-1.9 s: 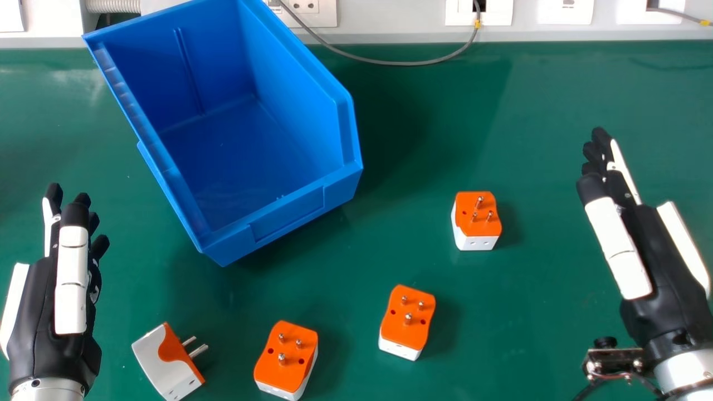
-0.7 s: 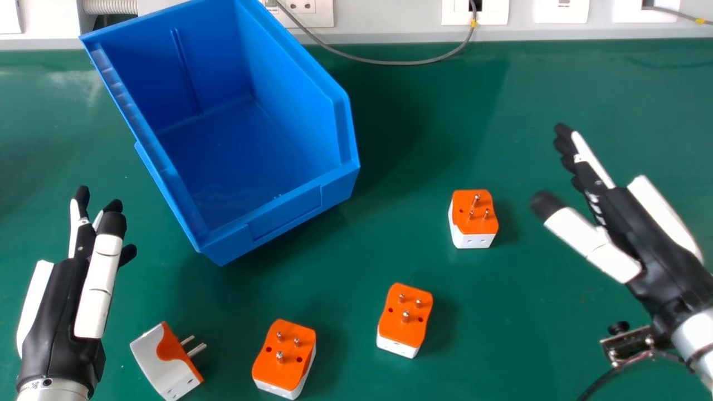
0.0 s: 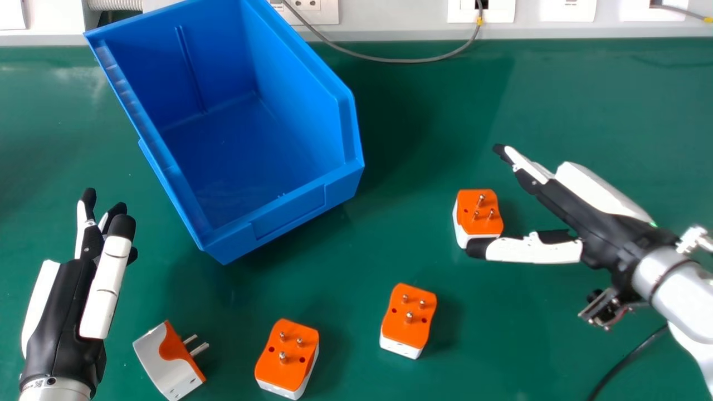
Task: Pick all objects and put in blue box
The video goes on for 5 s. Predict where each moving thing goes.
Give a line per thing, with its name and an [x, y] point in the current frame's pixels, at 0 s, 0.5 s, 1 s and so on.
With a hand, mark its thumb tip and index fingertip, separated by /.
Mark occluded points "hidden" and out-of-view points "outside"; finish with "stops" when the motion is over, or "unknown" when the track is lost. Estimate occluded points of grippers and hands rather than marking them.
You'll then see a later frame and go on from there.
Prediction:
left robot hand: [124, 221]/[89, 193] [124, 216]/[89, 190] [120, 217]/[85, 192] [121, 221]/[85, 193] [121, 221]/[84, 192] [120, 221]/[83, 193] [118, 216]/[82, 188] [118, 212]/[82, 182] [118, 209]/[83, 178] stops
right robot hand: [471, 248]/[497, 148] [469, 254]/[486, 143] [476, 263]/[476, 149] [478, 277]/[469, 167] [474, 274]/[466, 167] [472, 271]/[463, 169] [477, 263]/[459, 173] [479, 255]/[459, 175] [477, 249]/[460, 176] [475, 245]/[461, 176] [476, 240]/[463, 177]

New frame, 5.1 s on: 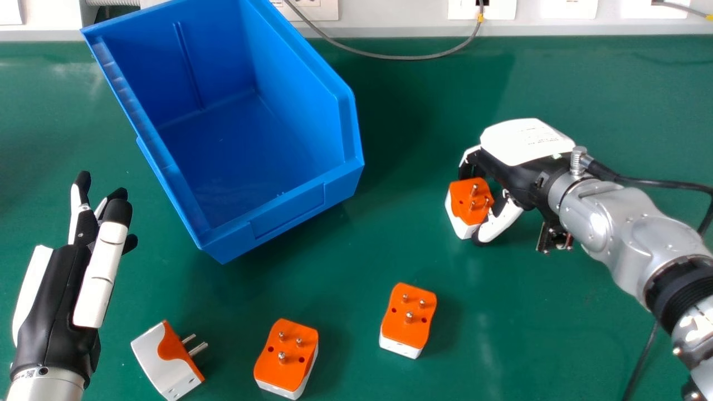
orange and white plug adapter: [470, 208] [469, 207] [470, 207] [467, 198] [448, 184] [364, 224] [287, 201] [232, 150] [220, 118] [224, 118] [228, 118]
left robot hand: [119, 204]/[85, 175] [119, 203]/[85, 174] [118, 203]/[85, 175] [119, 199]/[85, 172] [119, 195]/[86, 169] [125, 192]/[91, 167] [131, 191]/[97, 168] [137, 189]/[104, 166] [143, 189]/[110, 165] [153, 192]/[119, 168] [163, 196]/[128, 171]
right robot hand: [477, 239]/[463, 177] [482, 239]/[463, 176] [483, 241]/[465, 177] [477, 234]/[461, 166] [456, 228]/[437, 144] [380, 274]/[344, 178] [305, 250]/[266, 156] [250, 197]/[215, 107] [239, 162]/[206, 78] [243, 161]/[212, 79] [247, 159]/[217, 80]

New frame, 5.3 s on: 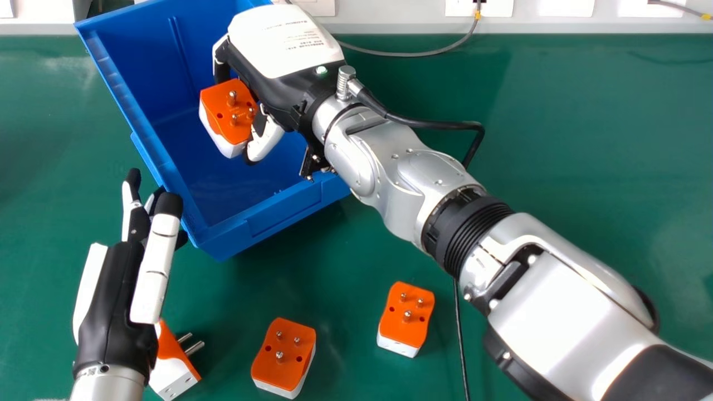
orange and white plug adapter: [231, 118] [237, 113] [239, 116] [236, 130] [233, 145] [238, 155] [243, 160] [248, 159] [247, 157] [239, 163] [230, 171]
left robot hand: [169, 198]/[134, 173] [183, 205]/[144, 179] [193, 209]/[151, 182] [197, 209]/[152, 181] [200, 208]/[153, 180] [200, 205]/[153, 177] [214, 212]/[164, 183] [225, 217]/[172, 188] [228, 216]/[172, 187] [219, 216]/[159, 190] [179, 226]/[112, 209]
right robot hand: [250, 158]/[221, 80] [256, 154]/[226, 75] [259, 157]/[228, 78] [258, 170]/[224, 93] [257, 184]/[221, 108] [264, 193]/[227, 118] [269, 197]/[232, 124] [273, 195]/[237, 124] [270, 192]/[235, 122] [265, 190]/[226, 119] [263, 187]/[212, 79]

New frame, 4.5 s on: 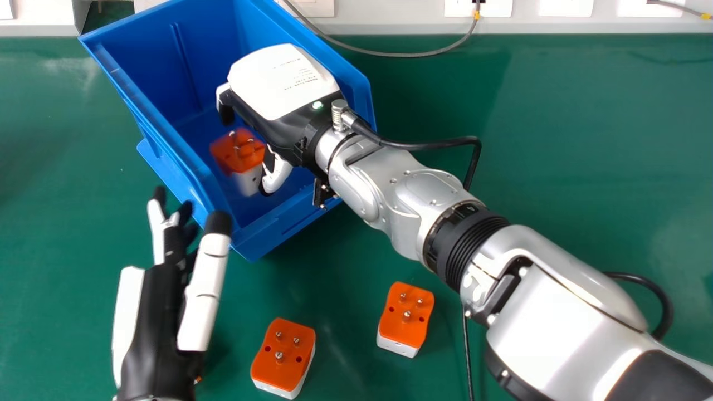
orange and white plug adapter: [239, 163] [230, 171] [224, 176] stops
left robot hand: [219, 216]/[159, 190] [179, 226]/[112, 209] [140, 231]/[71, 217] [113, 232]/[51, 217] [105, 234]/[48, 220] [103, 235]/[48, 219] [98, 237]/[44, 219] [90, 238]/[37, 219] [88, 237]/[35, 218] stops
right robot hand: [265, 190]/[226, 119] [263, 187]/[212, 79] [232, 166]/[182, 33] [215, 154]/[177, 0] [281, 211]/[252, 41] [350, 294]/[340, 145] [384, 356]/[387, 227] [369, 363]/[376, 245] [371, 348]/[377, 230] [391, 359]/[384, 240] [399, 362]/[389, 249]

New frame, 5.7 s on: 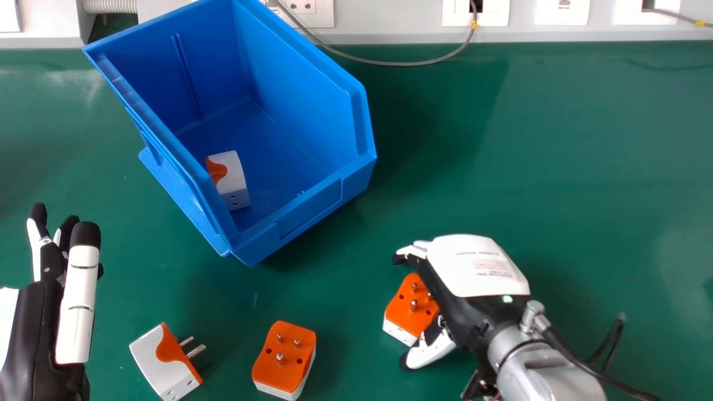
orange and white plug adapter: [414, 311] [416, 305] [416, 307] [415, 307] [413, 303] [408, 299] [399, 306] [399, 301] [400, 305] stops
left robot hand: [86, 227]/[39, 207] [88, 228]/[41, 208] [87, 225]/[40, 206] [82, 225]/[37, 208] [77, 222]/[36, 206] [74, 219]/[35, 203] [76, 221]/[35, 203] [79, 219]/[37, 202] [77, 218]/[32, 202] [81, 218]/[36, 201] [85, 217]/[40, 200]
right robot hand: [405, 363]/[396, 261] [396, 358]/[399, 254] [404, 359]/[397, 252] [405, 358]/[399, 255] [405, 354]/[399, 263] [404, 348]/[398, 270] [403, 343]/[398, 276] [403, 336]/[399, 273] [405, 339]/[399, 276] [411, 341]/[403, 276] [412, 340]/[406, 276]

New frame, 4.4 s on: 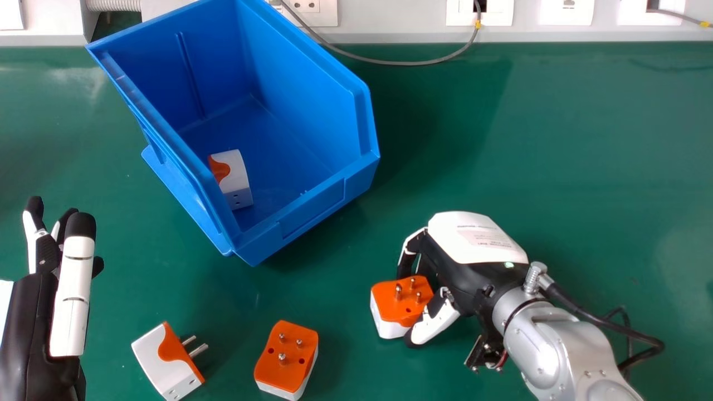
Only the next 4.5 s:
orange and white plug adapter: [402, 306] [404, 306] [405, 305] [405, 304] [402, 285] [402, 260] [376, 235] [350, 210] [306, 159] [255, 123]
left robot hand: [80, 218]/[35, 200] [84, 217]/[39, 201] [86, 215]/[42, 198] [89, 213]/[43, 196] [87, 215]/[42, 197] [86, 216]/[40, 199] [88, 213]/[42, 196] [91, 211]/[44, 193] [92, 213]/[44, 196] [97, 217]/[47, 200]
right robot hand: [410, 341]/[402, 276] [412, 340]/[405, 276] [412, 339]/[407, 275] [412, 338]/[409, 274] [409, 320]/[408, 254] [404, 296]/[408, 228] [380, 272]/[382, 201] [355, 248]/[357, 174] [311, 196]/[313, 124] [264, 159]/[264, 88]

